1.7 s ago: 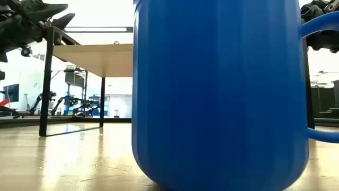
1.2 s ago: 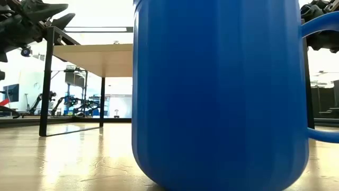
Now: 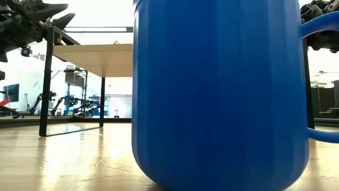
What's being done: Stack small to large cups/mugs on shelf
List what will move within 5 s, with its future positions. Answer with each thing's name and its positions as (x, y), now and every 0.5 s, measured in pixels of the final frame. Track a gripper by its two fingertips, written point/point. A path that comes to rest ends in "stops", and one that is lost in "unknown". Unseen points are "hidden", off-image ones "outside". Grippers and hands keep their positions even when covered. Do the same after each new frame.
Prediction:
right gripper: (275, 12)/(268, 20) (275, 13)/(268, 21) outside outside outside outside outside outside outside outside (267, 10)/(253, 17)

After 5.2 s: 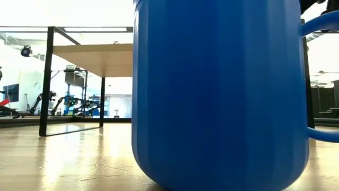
wooden shelf with black metal legs: (177, 64) (177, 64) (177, 64) (173, 65) (168, 65) stops
right gripper: (262, 10)/(246, 17) (261, 10)/(245, 17) (255, 13)/(242, 21) (248, 13)/(235, 22) (241, 13)/(229, 22) outside outside outside outside outside outside

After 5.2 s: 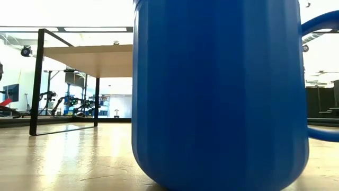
left gripper: outside outside outside (177, 21)/(183, 29) (177, 23)/(183, 31) (177, 25)/(182, 33) (175, 27)/(181, 35) (175, 27)/(180, 35) (176, 24)/(182, 31) (177, 20)/(186, 26) (177, 17)/(189, 22)

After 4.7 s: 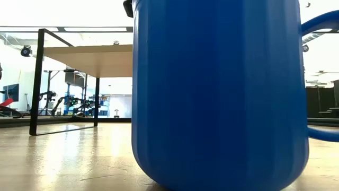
dark blue mug: (224, 85) (224, 85) (224, 85) (224, 85) (224, 85) (224, 85) (224, 85) (220, 84) (215, 85) (192, 66) (171, 43)
left gripper: (177, 19)/(188, 24) (177, 15)/(190, 21) (177, 11)/(191, 16) (175, 9)/(191, 14) (175, 22)/(193, 25) (175, 37)/(193, 39) (176, 52)/(195, 52) (179, 68)/(198, 66) (180, 76)/(199, 72) (169, 54)/(188, 49) outside

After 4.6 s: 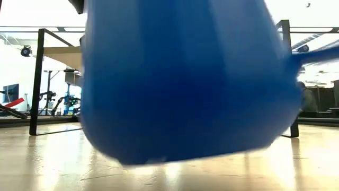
dark blue mug: (186, 61) (168, 38) (149, 16) (143, 8) (152, 21) (155, 23) (156, 20) (161, 20) (166, 20) (167, 22) (169, 25)
left gripper: (167, 48)/(185, 42) outside outside outside outside (148, 21)/(163, 20) (149, 18)/(165, 16) (153, 17)/(169, 16) (158, 16)/(175, 15) (159, 18)/(175, 18) (165, 19)/(174, 19)

